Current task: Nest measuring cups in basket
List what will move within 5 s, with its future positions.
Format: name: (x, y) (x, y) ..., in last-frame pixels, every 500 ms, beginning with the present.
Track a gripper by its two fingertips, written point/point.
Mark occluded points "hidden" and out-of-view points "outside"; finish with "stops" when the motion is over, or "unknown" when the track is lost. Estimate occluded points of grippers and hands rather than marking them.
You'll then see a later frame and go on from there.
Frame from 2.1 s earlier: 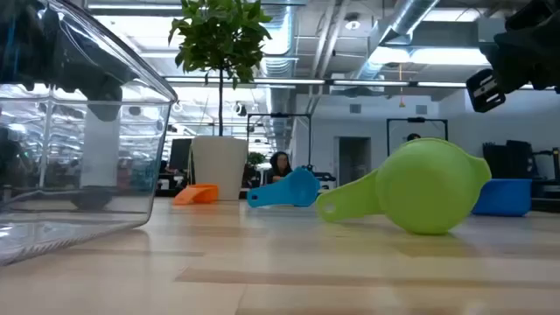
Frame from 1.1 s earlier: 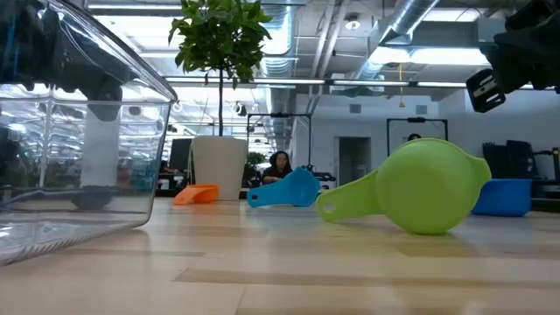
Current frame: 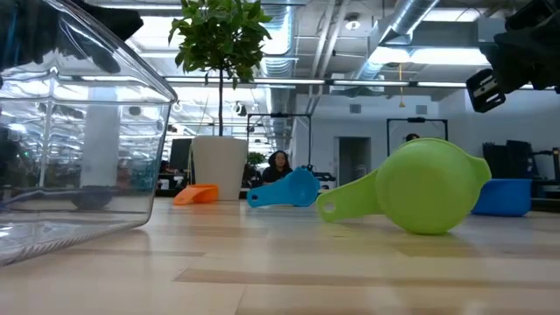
robot's left gripper: (144, 23)/(141, 19) (150, 9)/(149, 8) (167, 34)/(164, 31) (176, 42)/(174, 38) (180, 63)/(179, 60) (153, 161)/(150, 162) (136, 183)/(132, 185) (136, 183)/(132, 185) (155, 154)/(154, 151) (112, 3)/outside (129, 45)/(123, 37)
robot's right gripper: (496, 42)/(480, 54) (496, 42)/(480, 54) outside/(466, 2) outside outside outside outside (551, 150)/(535, 155) outside outside outside

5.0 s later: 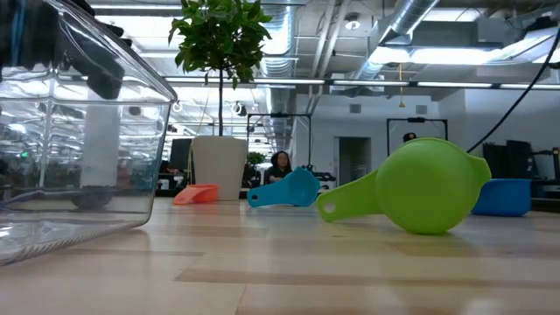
robot's left gripper: (129, 45)/(123, 37) (129, 48)/(122, 41) (135, 67)/(130, 62) (140, 72)/(136, 66) (138, 83)/(135, 78) (138, 83)/(134, 78) (139, 83)/(136, 78) (139, 86)/(135, 81) (139, 87)/(135, 83) (139, 87)/(135, 82) (141, 91)/(138, 86)
robot's right gripper: outside outside outside outside outside outside outside outside (394, 8)/(393, 9) outside outside

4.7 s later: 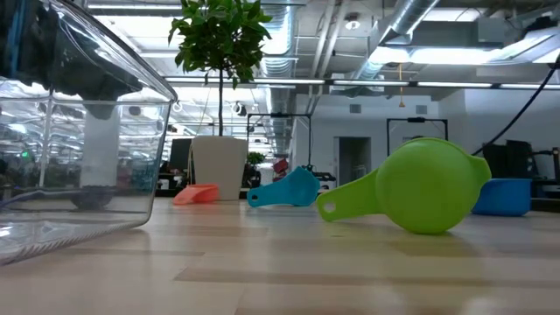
red measuring cup: hidden (90, 0) (37, 33) (43, 54) (48, 72) (49, 84) (47, 104) (14, 145) (0, 166) (0, 172) (0, 178)
robot's left gripper: (140, 89)/(137, 84) (141, 91)/(138, 86) (140, 92)/(137, 88) (140, 94)/(137, 90) (139, 98)/(136, 94) (139, 98)/(136, 94) (138, 98)/(136, 94) (137, 104)/(134, 100) stops
robot's right gripper: outside outside outside (38, 57)/(38, 57) (40, 60)/(42, 62) (35, 62)/(38, 64) (34, 61)/(40, 65) (30, 58)/(40, 65) (137, 47)/(139, 51) (367, 61)/(364, 62) (472, 105)/(475, 103)

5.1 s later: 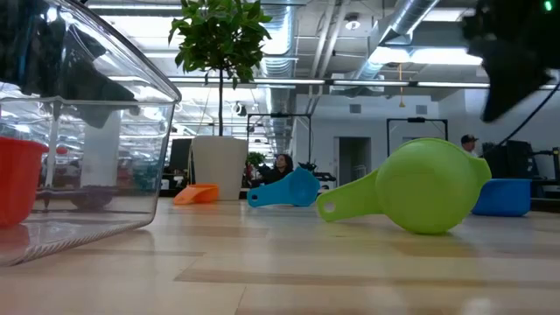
dark blue measuring cup: (495, 197) (495, 197) (495, 197) (495, 197) (481, 192) (414, 192) (387, 192) (387, 192) (373, 187) (351, 179) (328, 170)
robot's left gripper: (136, 105)/(133, 101) (140, 109)/(138, 105) (142, 110)/(140, 107) (142, 109)/(140, 106) (142, 109)/(140, 106) (142, 110)/(140, 107) (141, 111)/(140, 108) (141, 111)/(140, 108) (141, 111)/(140, 108) (140, 114)/(138, 111) (140, 115)/(139, 112)
robot's right gripper: (480, 120)/(484, 119) (495, 144)/(501, 144) (492, 156)/(489, 156) (498, 179)/(497, 177) (466, 204)/(465, 201) (355, 173)/(356, 172) (367, 156)/(365, 155) (391, 172)/(383, 168) (377, 174)/(368, 170) (375, 201)/(366, 195) (334, 178)/(333, 178)

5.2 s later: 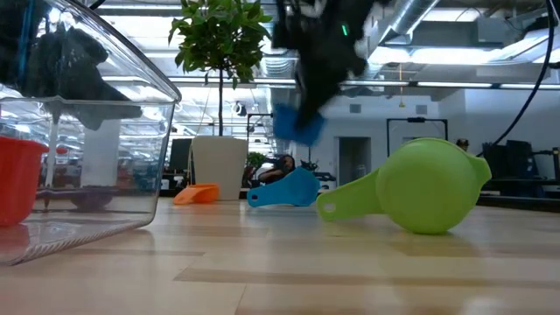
dark blue measuring cup: (297, 124) (214, 7) hidden hidden (19, 51) (15, 82) (11, 114) (9, 144) (9, 159) stops
robot's right gripper: (295, 129)/(295, 129) outside outside outside outside outside outside outside (202, 72)/(201, 75) (335, 132)/(332, 131) (406, 140)/(404, 139)

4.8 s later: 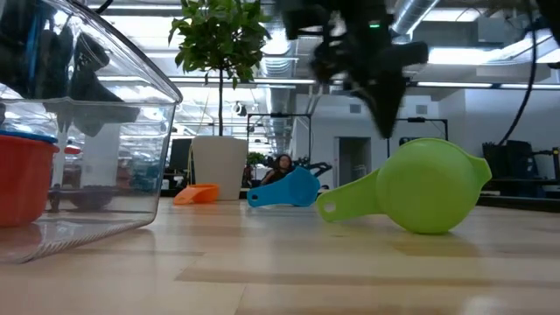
robot's right gripper: (392, 136)/(389, 136) (428, 150)/(427, 150) (417, 146)/(422, 144) (413, 185)/(418, 185) (388, 167)/(391, 167) (379, 163)/(380, 163) (381, 162)/(385, 161) (387, 166)/(401, 165) (398, 177)/(413, 175) (400, 185)/(414, 184) (396, 207)/(409, 204)

